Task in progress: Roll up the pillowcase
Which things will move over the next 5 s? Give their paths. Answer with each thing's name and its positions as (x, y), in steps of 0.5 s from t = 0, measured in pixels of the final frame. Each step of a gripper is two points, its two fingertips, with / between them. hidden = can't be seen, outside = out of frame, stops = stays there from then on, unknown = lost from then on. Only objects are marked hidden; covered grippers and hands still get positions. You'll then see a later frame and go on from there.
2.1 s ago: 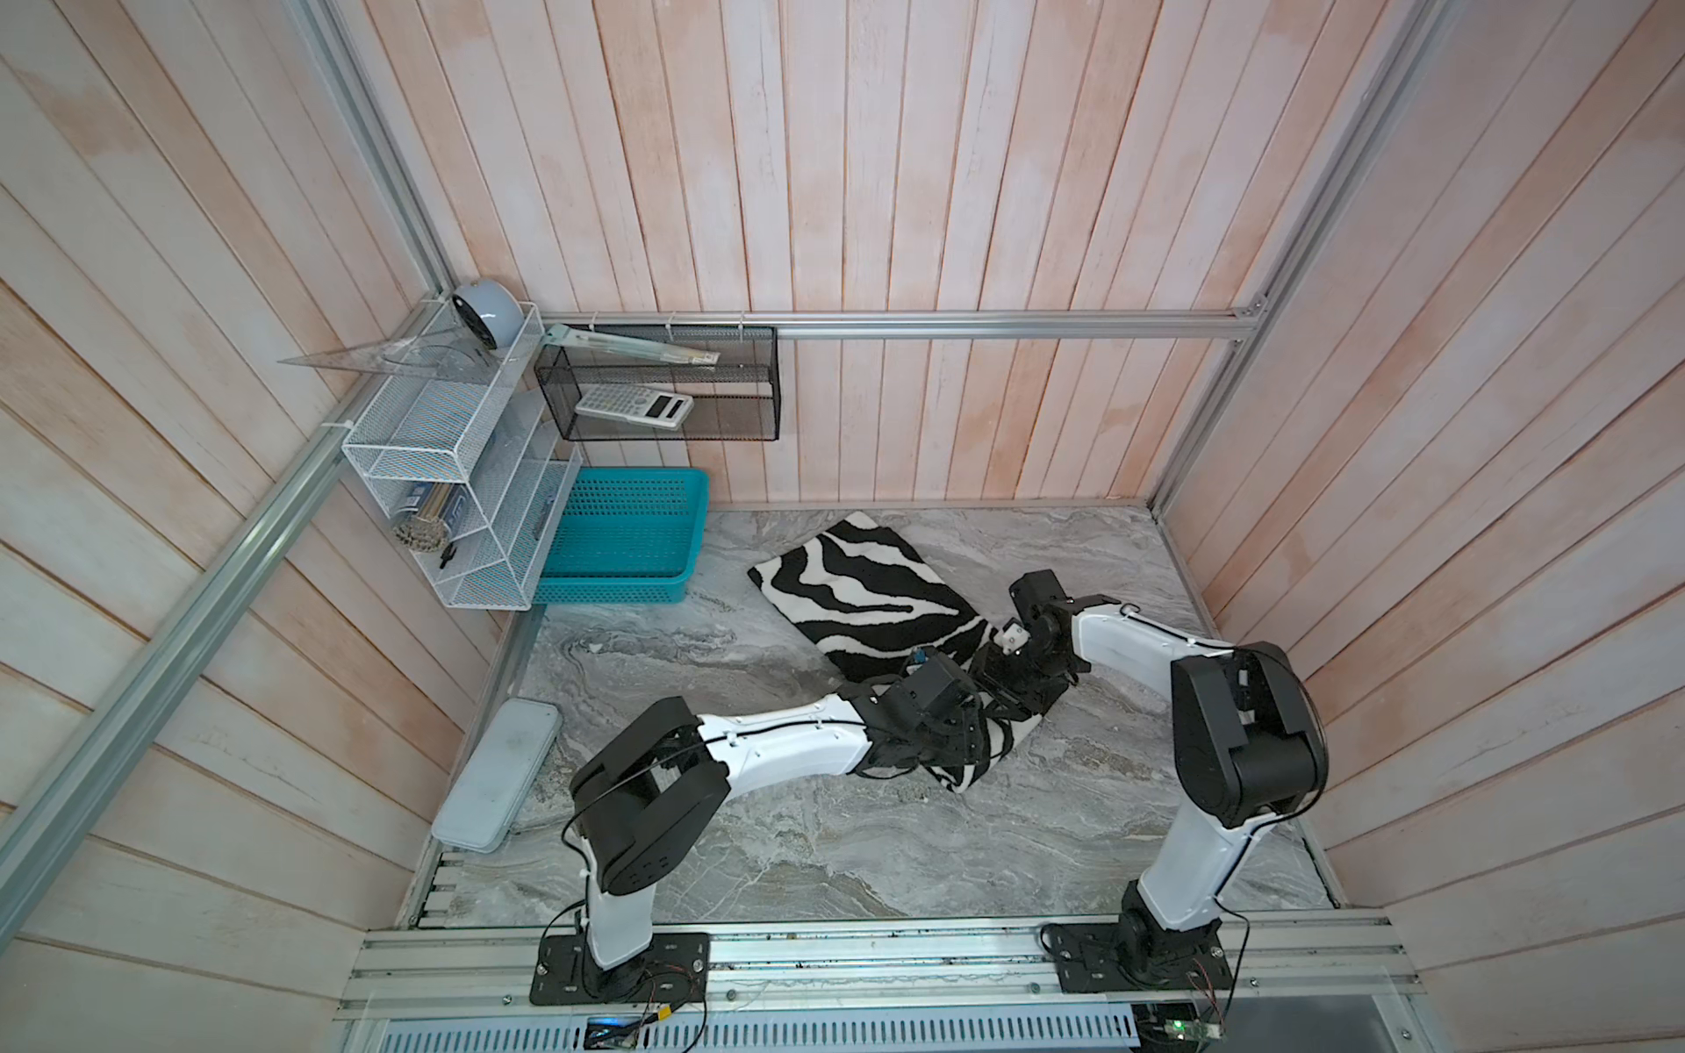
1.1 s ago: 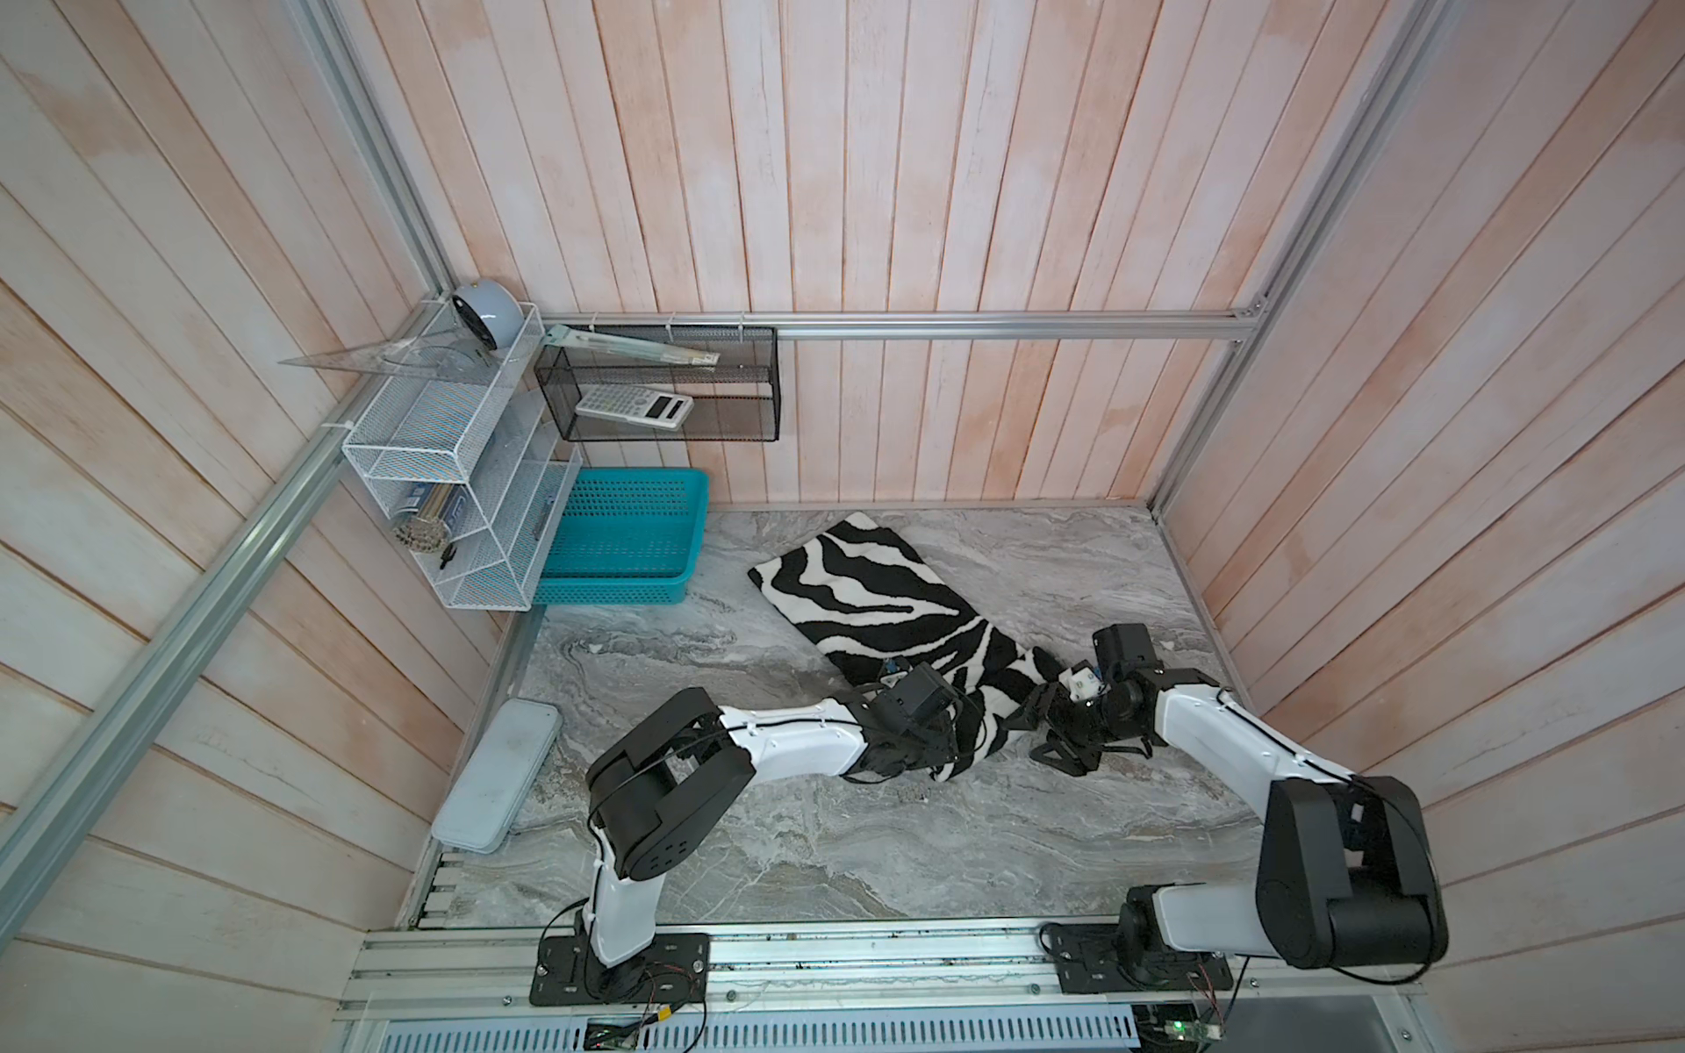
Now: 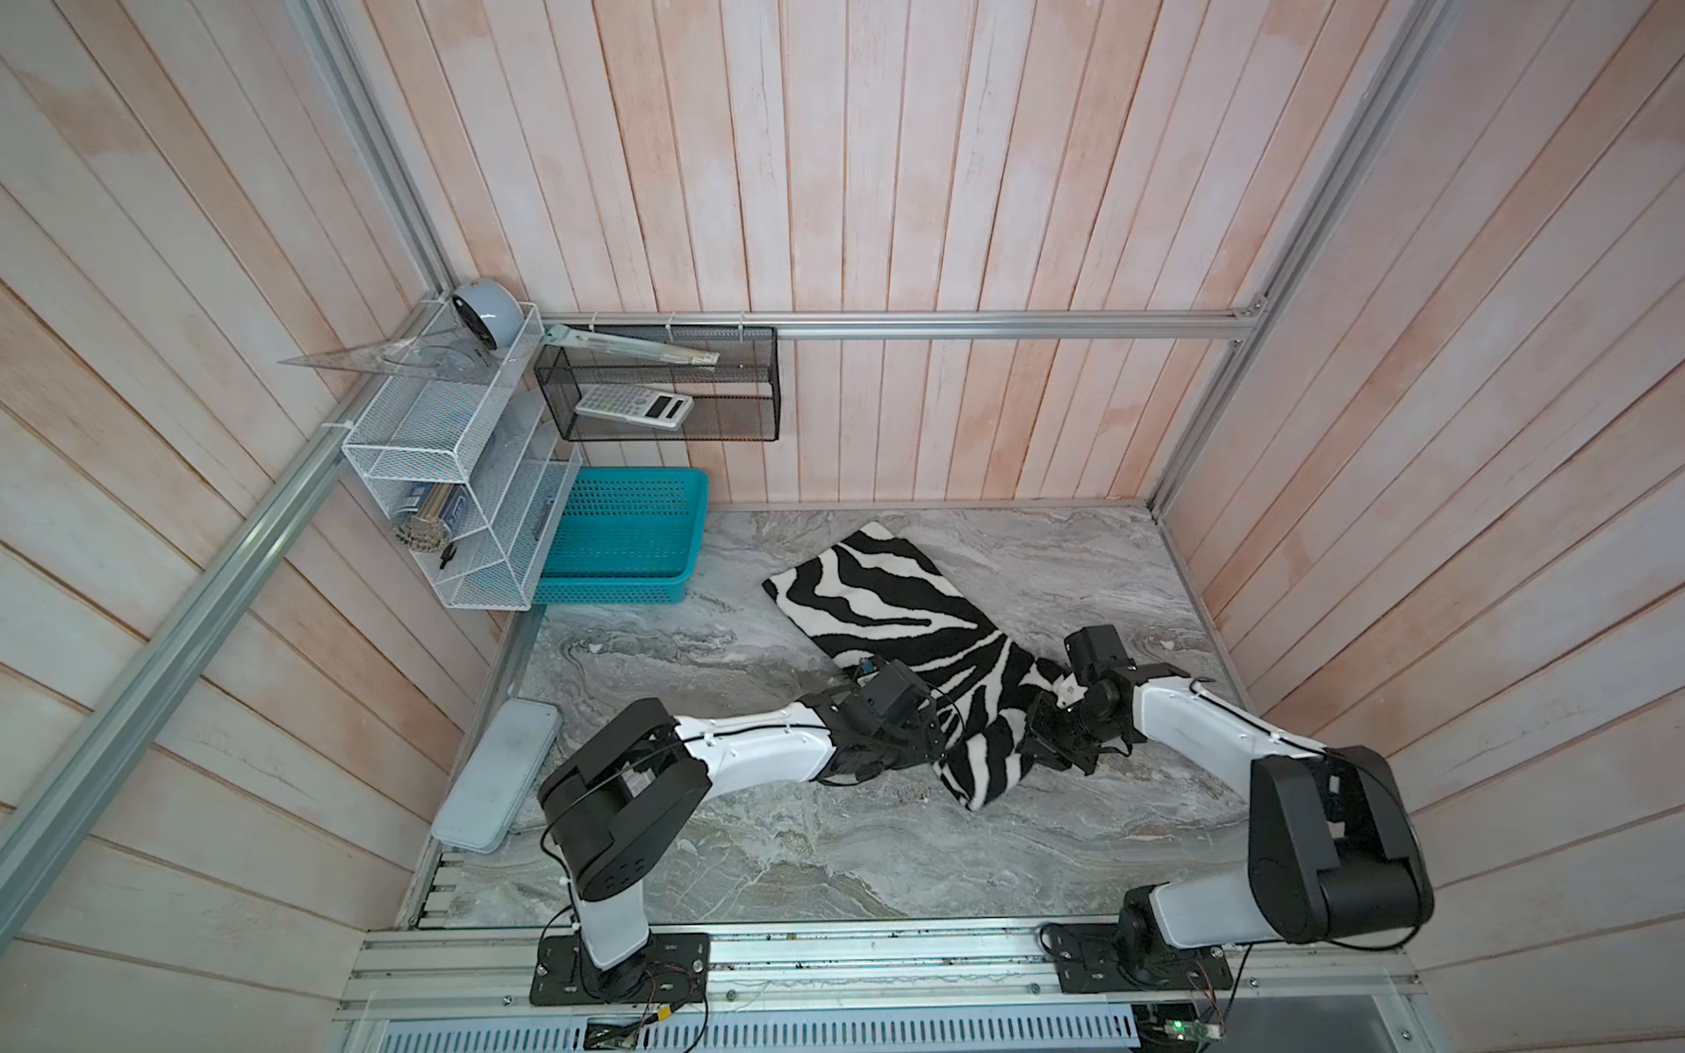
zebra-striped pillowcase: (924, 658) (937, 677) (920, 655) (913, 647) (911, 645) (911, 645) (911, 645) (927, 658) (966, 689) (949, 669) (923, 637)
robot's left gripper: (890, 755)/(943, 741) (878, 753)/(931, 738) (872, 755)/(925, 740) (859, 726)/(912, 709) (881, 728)/(930, 715) (890, 730)/(936, 717) (891, 729)/(936, 716) (886, 740)/(935, 723) (866, 747)/(918, 731) stops
robot's right gripper: (1018, 750)/(1025, 756) (1020, 754)/(1049, 773) (984, 699)/(1013, 715) (938, 672)/(962, 690) (937, 664)/(959, 683) (973, 648)/(996, 673) (980, 707)/(1009, 735) (970, 712)/(980, 722) (1033, 761)/(1050, 776) (1005, 708)/(1034, 730) (974, 652)/(1001, 672)

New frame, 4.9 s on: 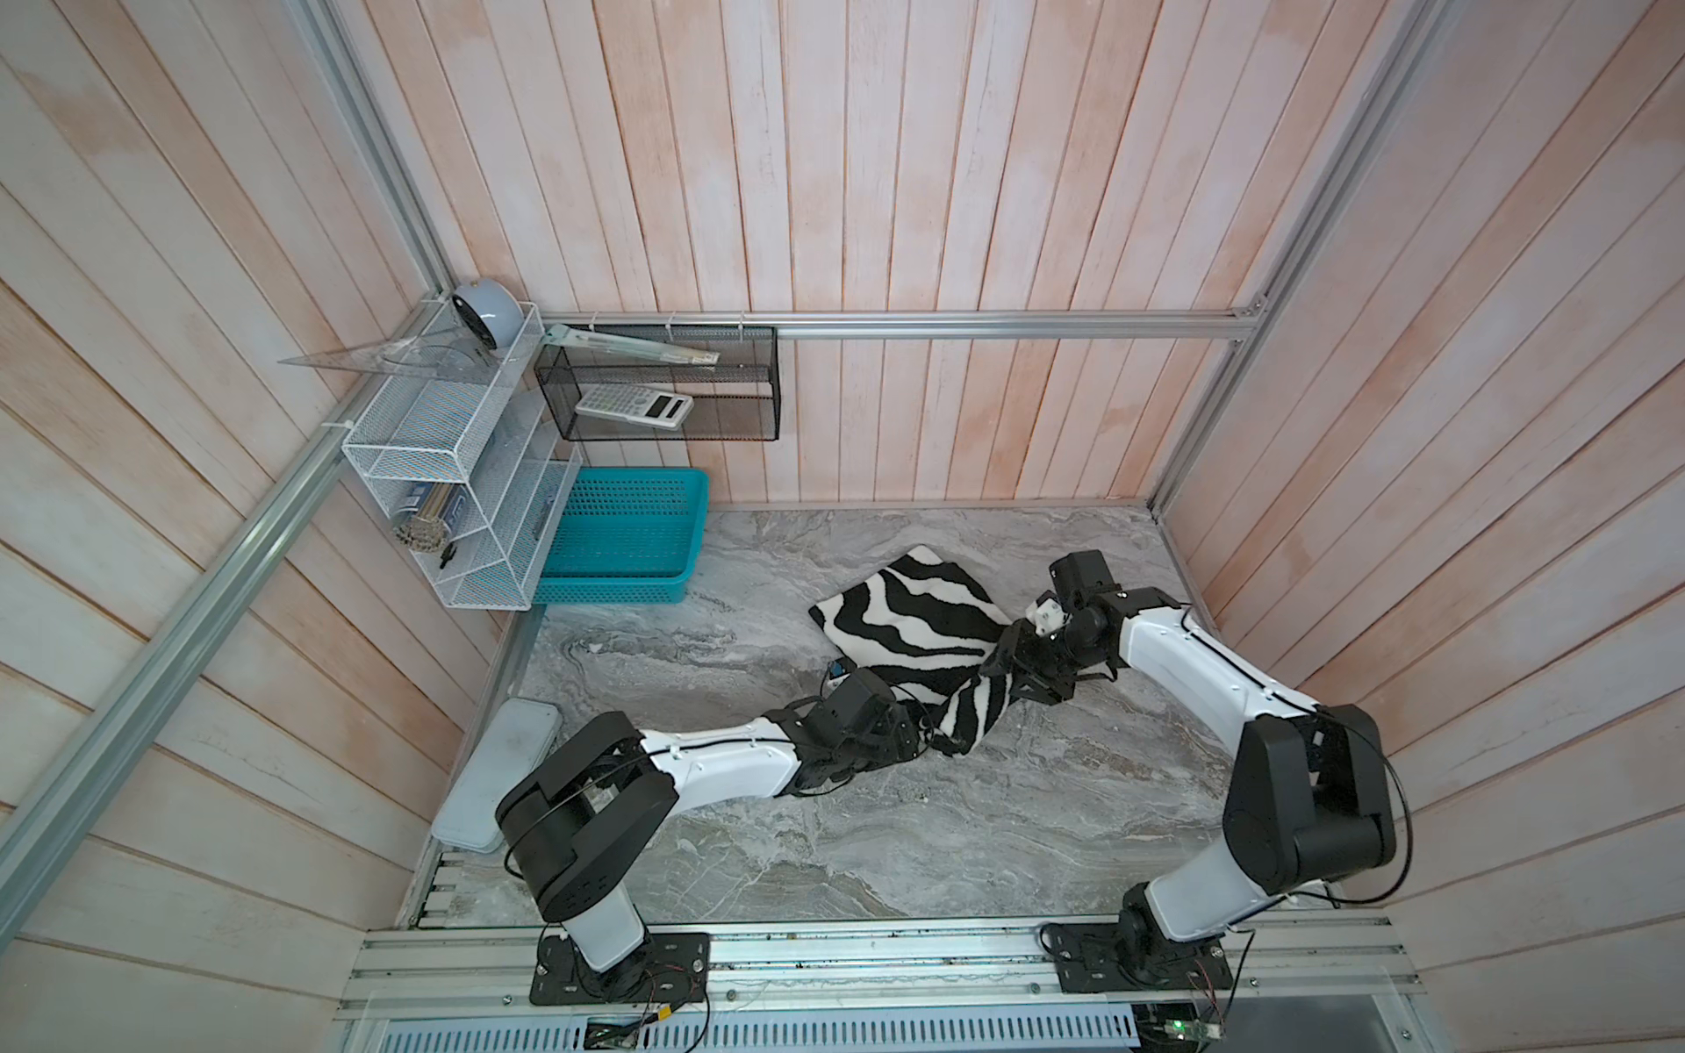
zebra-striped pillowcase: (927, 640) (914, 631) (911, 625) (911, 622) (915, 619) (914, 619) (914, 621) (980, 707) (984, 717) (964, 707) (947, 695)
robot's left gripper: (866, 753)/(917, 736) (856, 744)/(907, 725) (871, 645)/(923, 629) (854, 669)/(901, 656) (853, 667)/(896, 652) (854, 668)/(896, 652) (856, 678)/(897, 660) (846, 711)/(893, 693) (852, 708)/(899, 693) (863, 696)/(910, 683) (872, 696)/(916, 684)
robot's right gripper: (981, 670)/(1008, 690) (931, 629)/(956, 647) (906, 618)/(928, 636) (907, 611)/(927, 631) (948, 585)/(969, 614) (941, 649)/(966, 679) (937, 660)/(944, 667) (1007, 754)/(1014, 760) (1015, 740)/(1047, 755) (997, 731)/(1029, 734) (952, 698)/(990, 691)

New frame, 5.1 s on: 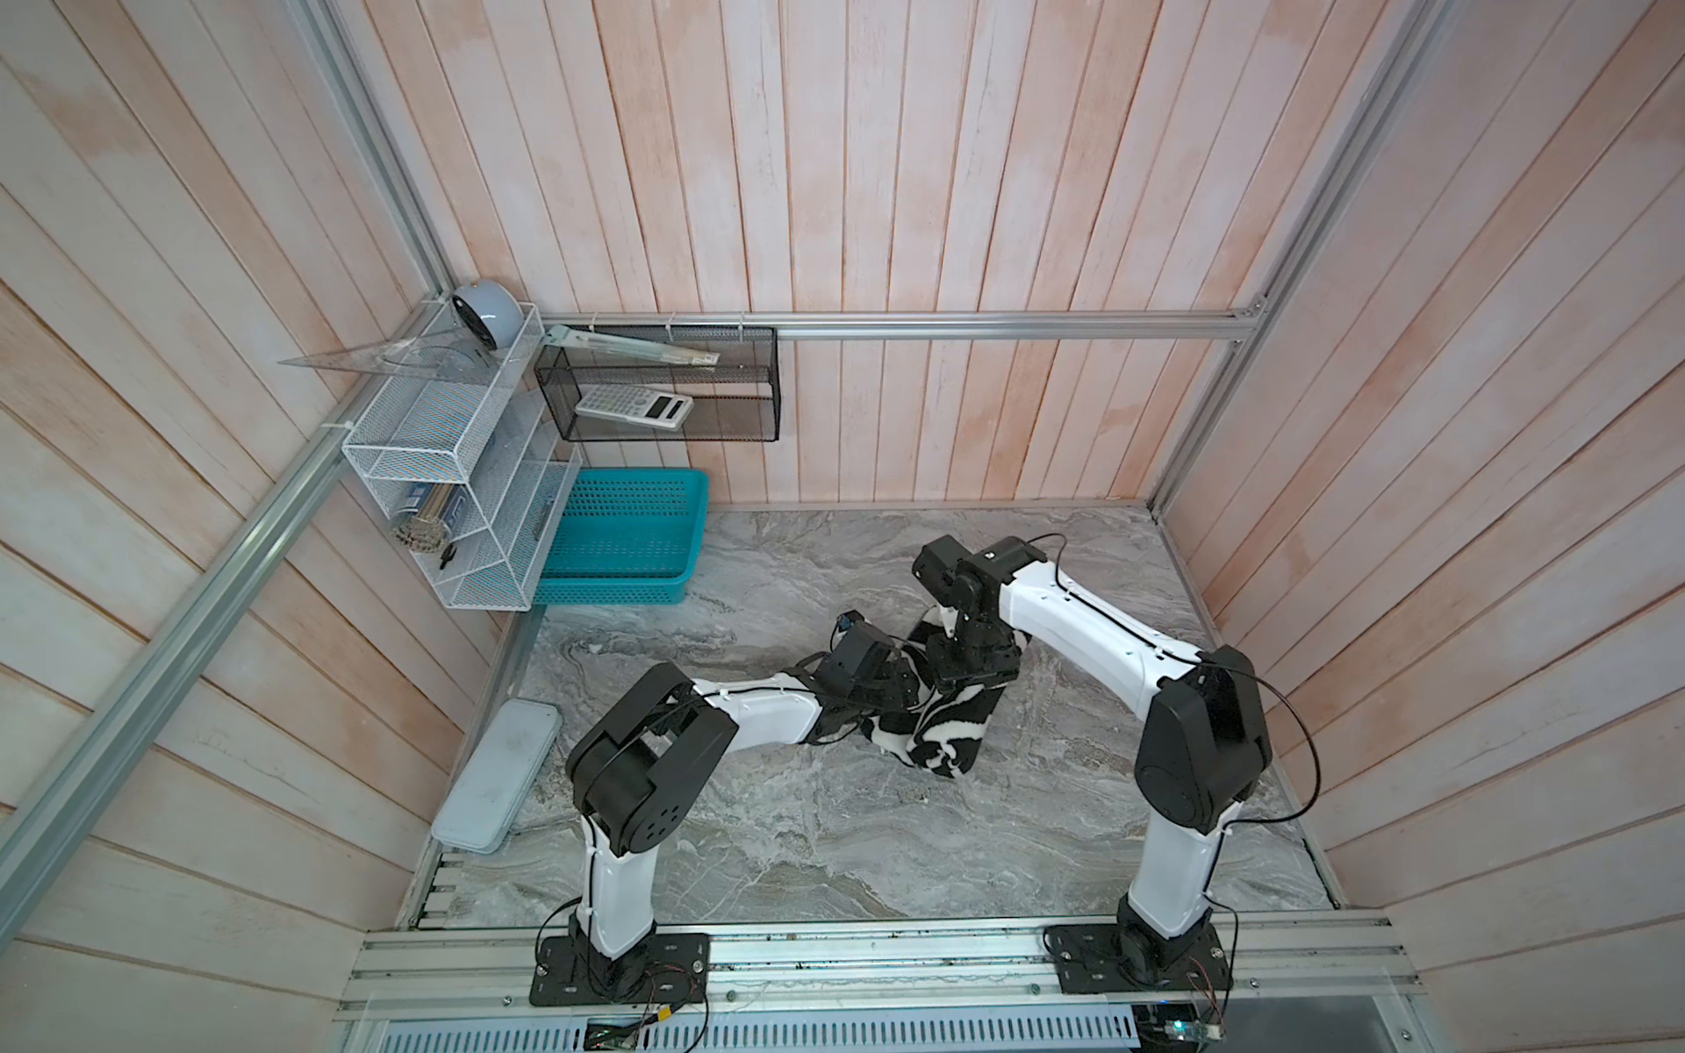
zebra-striped pillowcase: (943, 692) (929, 689) (910, 686) (900, 684) (911, 674) (922, 655) (926, 669) (929, 677) (932, 684) (925, 691) (919, 695)
robot's left gripper: (874, 699)/(918, 686) (840, 725)/(885, 701) (792, 736)/(838, 708) (823, 713)/(868, 694) (834, 725)/(872, 704) (841, 721)/(877, 698) (888, 740)/(922, 721) (856, 775)/(904, 750) (761, 720)/(820, 690) (685, 540)/(748, 523) (663, 552)/(720, 548)
robot's right gripper: (943, 692)/(982, 685) (895, 678)/(932, 676) (849, 672)/(881, 673) (849, 661)/(877, 670) (862, 633)/(888, 647) (923, 606)/(929, 610) (899, 619)/(909, 623) (896, 633)/(919, 641) (914, 597)/(942, 605) (900, 694)/(927, 698) (895, 694)/(921, 698)

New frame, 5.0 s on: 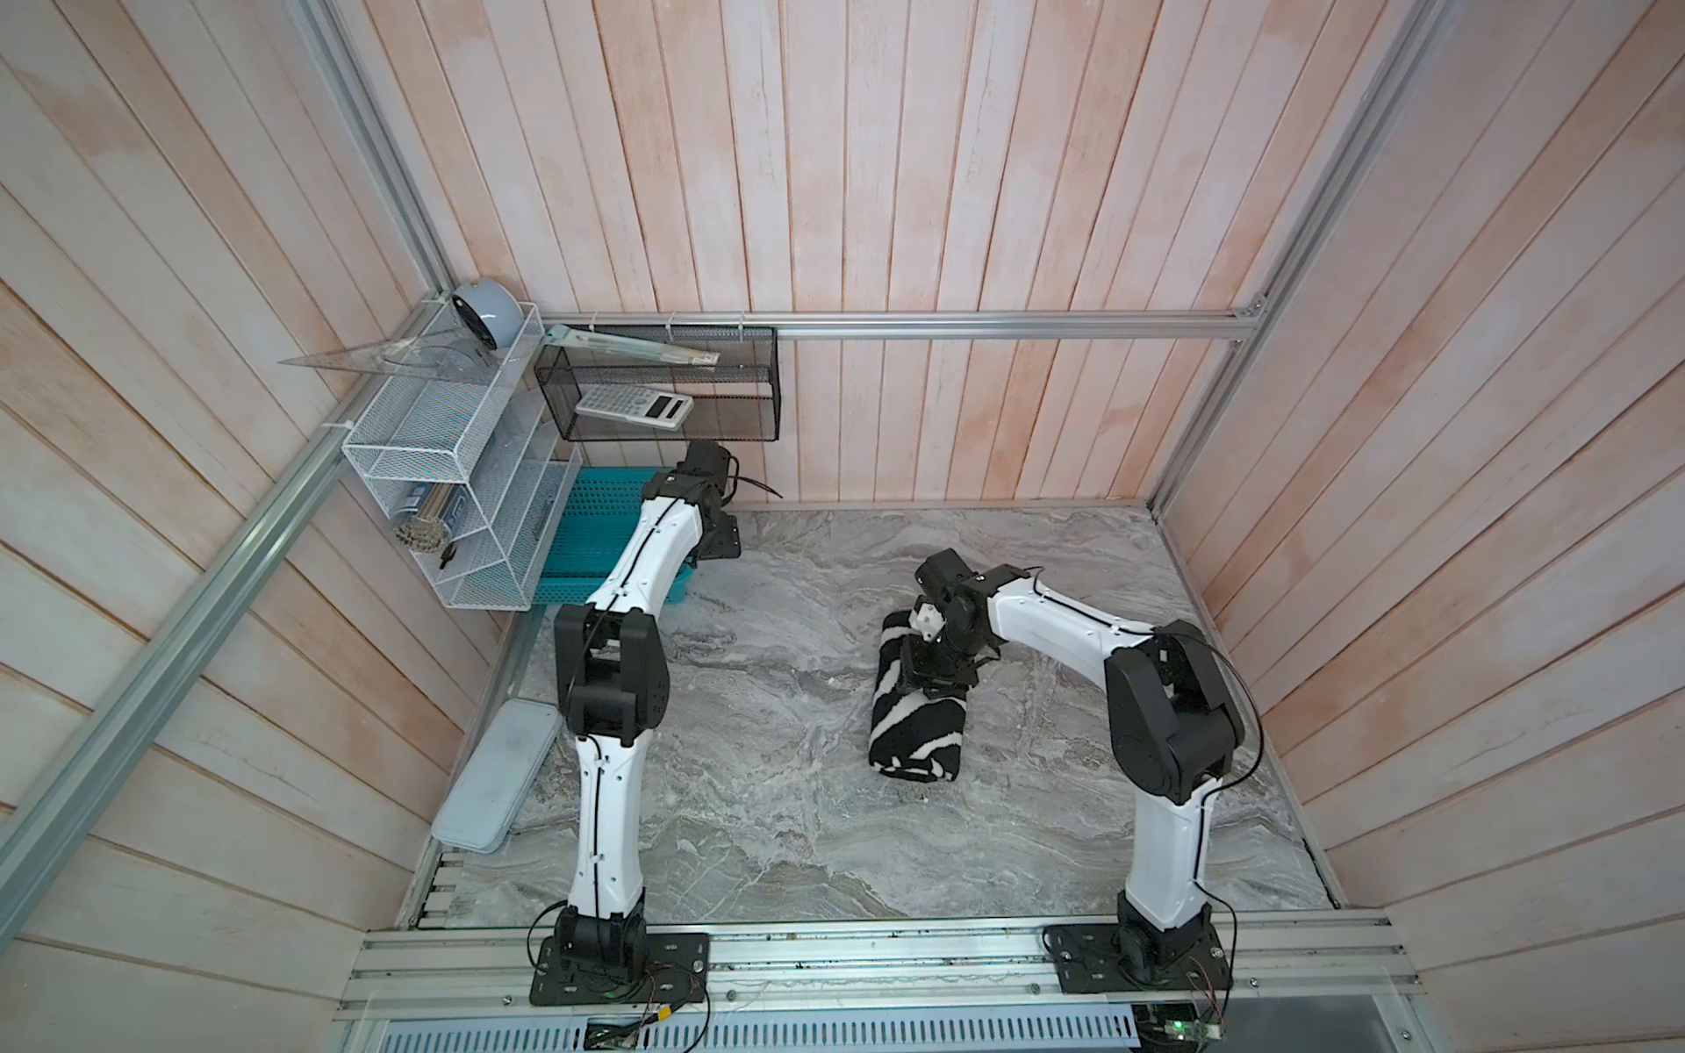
zebra-striped pillowcase: (919, 695) (917, 701) (909, 737) (912, 780) (916, 782) (917, 782) (919, 782) (935, 777) (869, 600) (782, 536) (814, 564)
teal plastic basket: (619, 534) (621, 545) (667, 565) (733, 592) (734, 592) (734, 592) (734, 592) (734, 592) (734, 592) (737, 591) (769, 588)
robot's left gripper: (663, 552)/(720, 548) (701, 560)/(710, 560) (795, 604)/(805, 605) (822, 628)/(860, 626) (799, 592)/(869, 582) (838, 781)/(894, 767) (900, 781)/(943, 759) (936, 766)/(944, 762) (872, 595)/(883, 595) (781, 537)/(791, 536) (816, 566)/(823, 563)
robot's right gripper: (895, 694)/(921, 698) (897, 697)/(920, 700) (890, 742)/(912, 743) (894, 780)/(919, 779) (931, 745)/(964, 748) (951, 780)/(984, 790) (942, 790)/(973, 800) (977, 753)/(1008, 768) (1047, 727)/(1078, 751) (1020, 730)/(1048, 754) (1007, 729)/(1033, 752)

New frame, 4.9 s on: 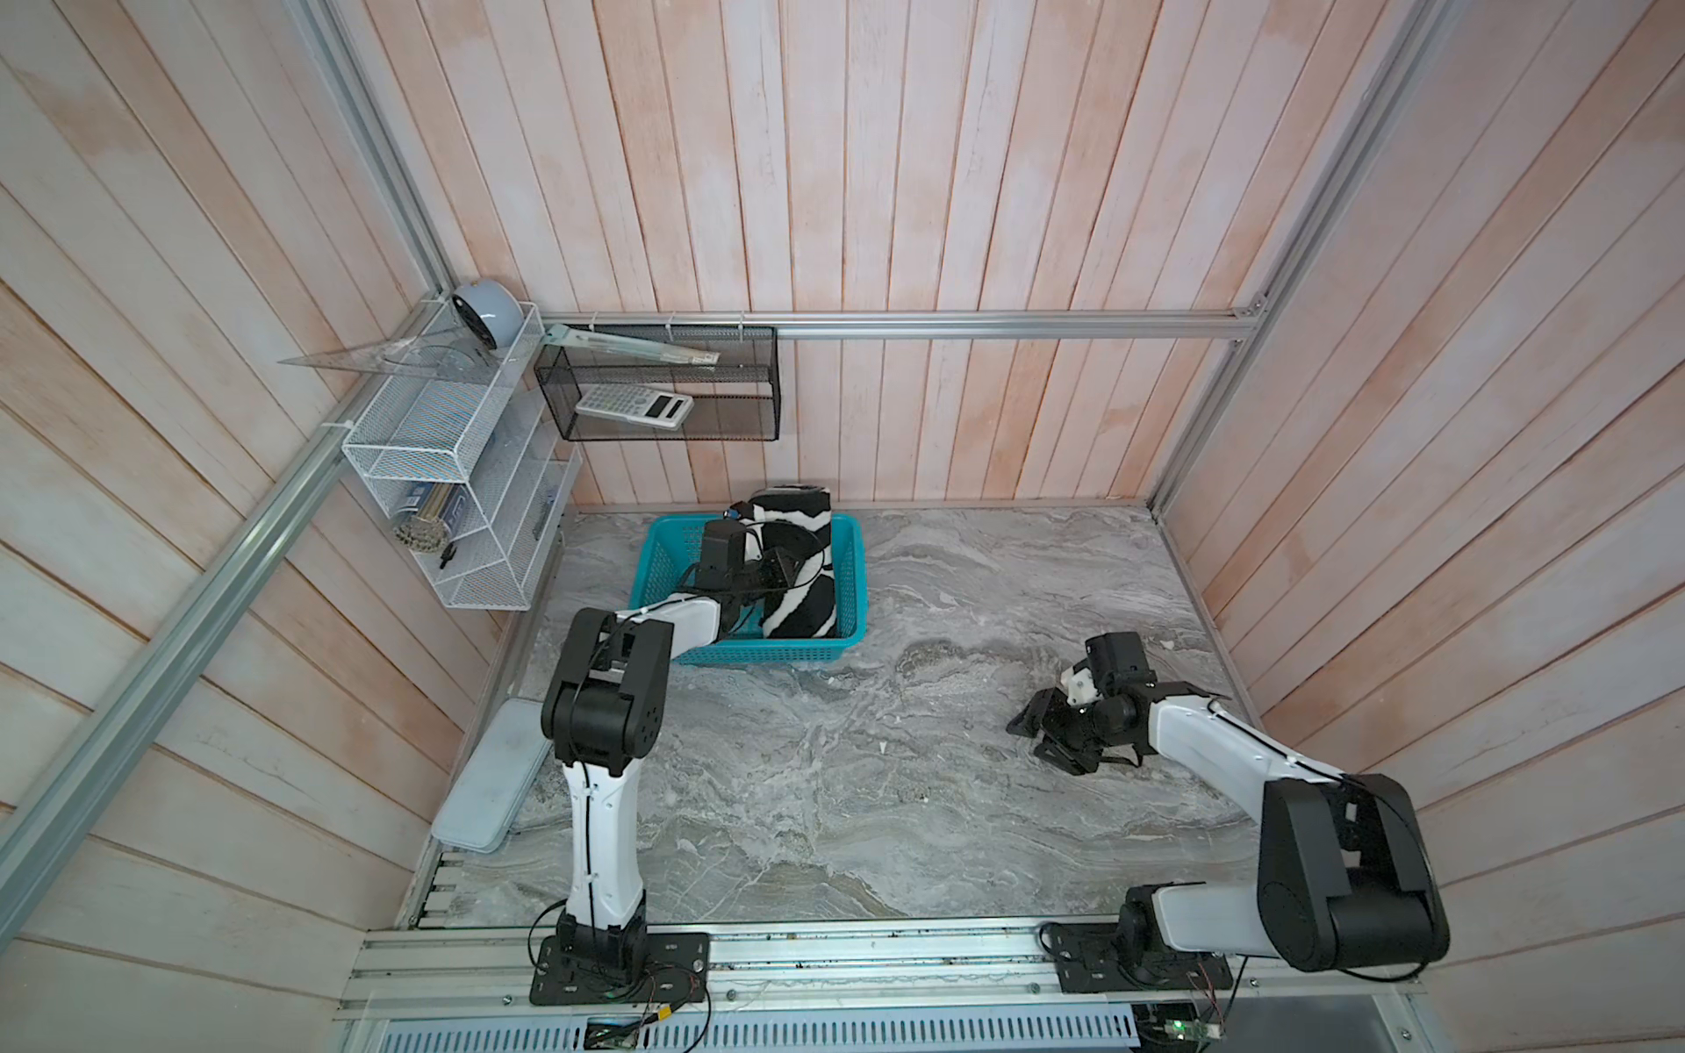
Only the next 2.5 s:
zebra-striped pillowcase: (792, 563) (900, 569) stops
teal plastic basket: (748, 587) (853, 590) (866, 592) stops
robot's left gripper: (796, 563)/(804, 560) (895, 573)/(910, 567) (855, 572)/(905, 560) (801, 551)/(866, 551) (615, 631)/(686, 619) (610, 654)/(676, 640)
robot's right gripper: (1008, 728)/(1035, 751) (1006, 726)/(1033, 749) (1010, 719)/(1038, 741) (1046, 650)/(1081, 669) (1052, 632)/(1119, 637) (1047, 678)/(1111, 678)

